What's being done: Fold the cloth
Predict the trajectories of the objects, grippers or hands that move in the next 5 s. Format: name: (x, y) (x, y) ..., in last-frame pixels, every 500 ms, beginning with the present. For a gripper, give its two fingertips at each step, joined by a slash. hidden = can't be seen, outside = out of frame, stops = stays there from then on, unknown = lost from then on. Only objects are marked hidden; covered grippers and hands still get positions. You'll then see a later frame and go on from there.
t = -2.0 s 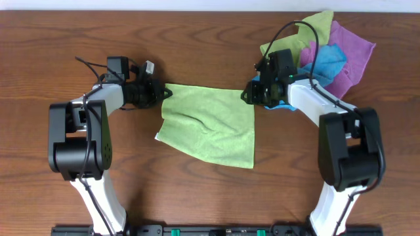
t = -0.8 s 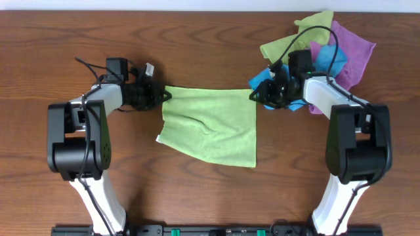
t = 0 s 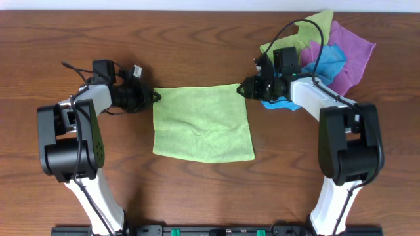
light green cloth: (202, 123) (202, 123) (202, 123) (200, 112) (196, 114) (201, 153) (203, 175) (190, 145) (191, 127) stops
robot's left gripper: (160, 97)/(160, 97) (160, 97)/(160, 97) (160, 98)/(160, 97) (154, 80)/(154, 80) (145, 98)/(146, 98) (147, 170)/(147, 170) (131, 165)/(131, 165) (135, 111)/(135, 111) (123, 107)/(147, 96) (124, 140)/(150, 128) (141, 185)/(163, 171)
robot's right gripper: (238, 89)/(248, 91) (234, 87)/(244, 88) (238, 88)/(238, 88) (234, 72)/(234, 72) (247, 78)/(247, 78) (265, 137)/(265, 137) (242, 143)/(242, 143) (225, 99)/(225, 99) (214, 80)/(236, 81) (247, 117)/(265, 118) (244, 147)/(260, 148)

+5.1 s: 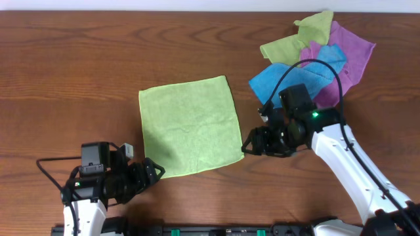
light green cloth: (190, 127) (190, 127) (190, 127) (190, 127) (190, 127) (189, 130) (188, 134) (186, 131) (187, 119) stops
robot's left gripper: (143, 185)/(163, 171) (148, 184)/(162, 171) (151, 180)/(159, 172) (153, 174)/(154, 174) (153, 174)/(154, 174) (153, 174)/(154, 174) (149, 176)/(150, 175) (132, 156)/(132, 156) (133, 122)/(133, 122) (136, 125)/(137, 124) (136, 125)/(136, 125)
robot's right gripper: (242, 149)/(258, 151) (236, 143)/(250, 145) (236, 140)/(247, 142) (239, 146)/(250, 149) (234, 159)/(244, 162) (239, 162)/(239, 162) (239, 160)/(239, 160) (226, 134)/(226, 134) (220, 91)/(220, 91) (223, 102)/(223, 102) (226, 111)/(226, 111)

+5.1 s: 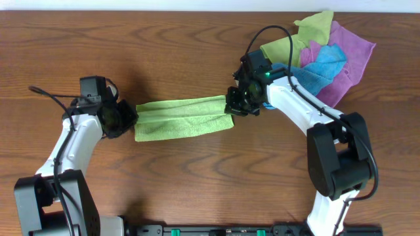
robot's left gripper: (135, 118)/(135, 118) (137, 111)/(138, 111) (134, 128)/(148, 117) (146, 112)/(147, 112) (146, 117)/(146, 117) (145, 112)/(146, 111) (147, 117)/(148, 117) (147, 118)/(148, 117) (147, 118)/(148, 117) (147, 118)/(148, 118) (148, 122)/(148, 122)
robot's right gripper: (226, 111)/(226, 111) (227, 114)/(227, 114) (224, 113)/(239, 117) (223, 100)/(223, 100) (225, 102)/(225, 102) (224, 108)/(224, 108) (226, 120)/(226, 120) (230, 119)/(247, 119) (223, 116)/(242, 118) (219, 122)/(234, 125) (226, 129)/(226, 129)

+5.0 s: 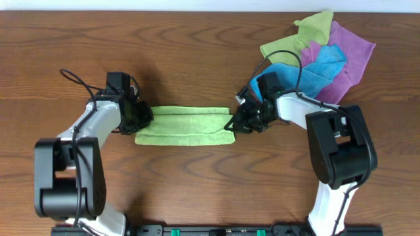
light green cloth: (185, 126) (194, 125) (204, 123) (213, 122) (213, 122) (213, 122) (213, 122) (209, 124) (206, 125) (194, 103) (104, 82)
robot's left gripper: (148, 122)/(148, 122) (120, 102)/(121, 101) (116, 136)/(117, 135) (116, 138)/(117, 137) (120, 140)/(134, 134) (164, 148)/(179, 135) (188, 145)/(202, 129) (196, 145)/(209, 128) (197, 143)/(199, 142) (191, 118)/(192, 118) (93, 69)/(93, 68)
robot's right gripper: (226, 129)/(226, 129) (274, 114)/(274, 114) (210, 118)/(210, 118) (196, 126)/(199, 125) (215, 104)/(215, 104) (246, 113)/(246, 113) (242, 112)/(242, 112) (223, 117)/(223, 117) (222, 118)/(222, 118) (237, 110)/(237, 110) (254, 98)/(254, 98)

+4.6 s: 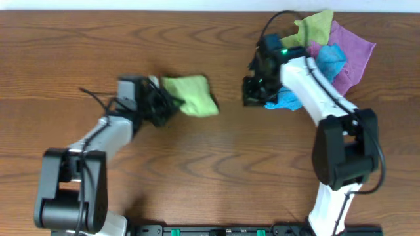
light green cloth: (190, 96) (82, 79) (66, 77) (77, 78) (89, 80) stops
robot's left gripper: (181, 98)/(181, 98) (77, 71)/(77, 70) (62, 63)/(62, 63) (77, 54)/(77, 54) (93, 87)/(95, 84) (80, 104)/(91, 81) (62, 70)/(63, 68) (96, 85)/(96, 85) (92, 81)/(92, 81) (93, 78)/(94, 77) (55, 70)/(56, 70)
robot's right gripper: (246, 103)/(246, 103) (254, 99)/(254, 99) (248, 100)/(248, 100) (248, 99)/(248, 99) (241, 102)/(241, 102) stops

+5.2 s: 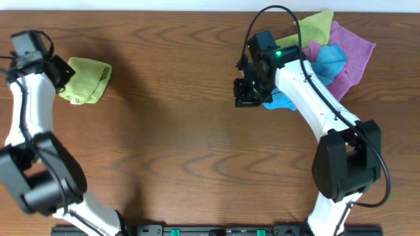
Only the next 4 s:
light green cloth: (85, 81) (88, 76) (94, 70) (104, 68) (100, 71) stops
robot's left gripper: (60, 80)/(60, 79) (83, 92)/(83, 92) (92, 80)/(93, 80) (102, 82)/(102, 82) (96, 87)/(96, 86) (68, 61)/(69, 60) (104, 80)/(104, 80) (101, 140)/(118, 136) (93, 156)/(129, 148)
robot's right gripper: (236, 105)/(236, 105) (231, 107)/(231, 107) (228, 104)/(228, 104) (229, 107)/(229, 107) (229, 108)/(229, 108) (230, 108)/(230, 108) (251, 103)/(251, 103) (258, 126)/(269, 121) (248, 132)/(281, 118)

